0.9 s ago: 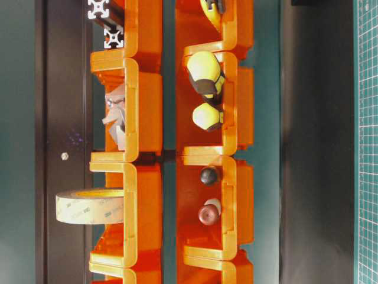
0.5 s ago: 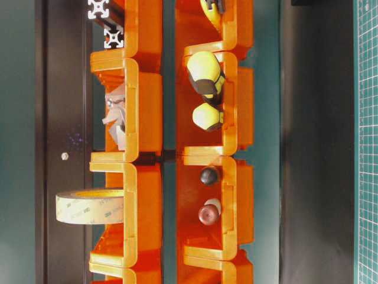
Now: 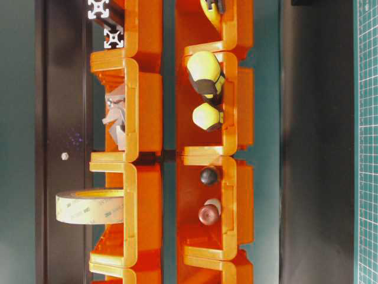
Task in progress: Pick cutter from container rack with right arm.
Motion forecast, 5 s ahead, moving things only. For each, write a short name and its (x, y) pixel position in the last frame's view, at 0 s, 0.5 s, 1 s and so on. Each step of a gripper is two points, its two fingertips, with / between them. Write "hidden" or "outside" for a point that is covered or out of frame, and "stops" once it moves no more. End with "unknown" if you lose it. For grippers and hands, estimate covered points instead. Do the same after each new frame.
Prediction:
yellow utility cutter: (215, 11) (215, 11) (215, 11) (215, 11) (215, 11) (210, 9) (183, 4) (148, 3) (248, 81) (340, 178) (354, 194)
black robot gripper: outside outside outside outside (198, 7)/(216, 0) outside outside outside (181, 79)/(238, 80) (292, 181)/(330, 179) (315, 197)/(350, 196)

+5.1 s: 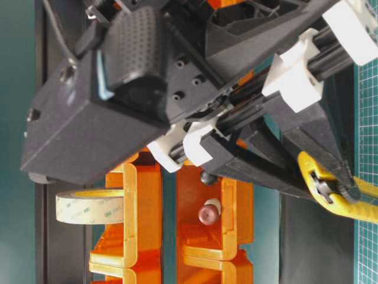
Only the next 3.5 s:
yellow utility cutter: (357, 198) (369, 166) (377, 148) hidden hidden hidden hidden hidden
black robot gripper: (320, 201)/(354, 199) (357, 185)/(369, 178) (377, 165)/(377, 147) (341, 133)/(348, 105) (252, 90)/(276, 65) (180, 55)/(207, 30) outside outside

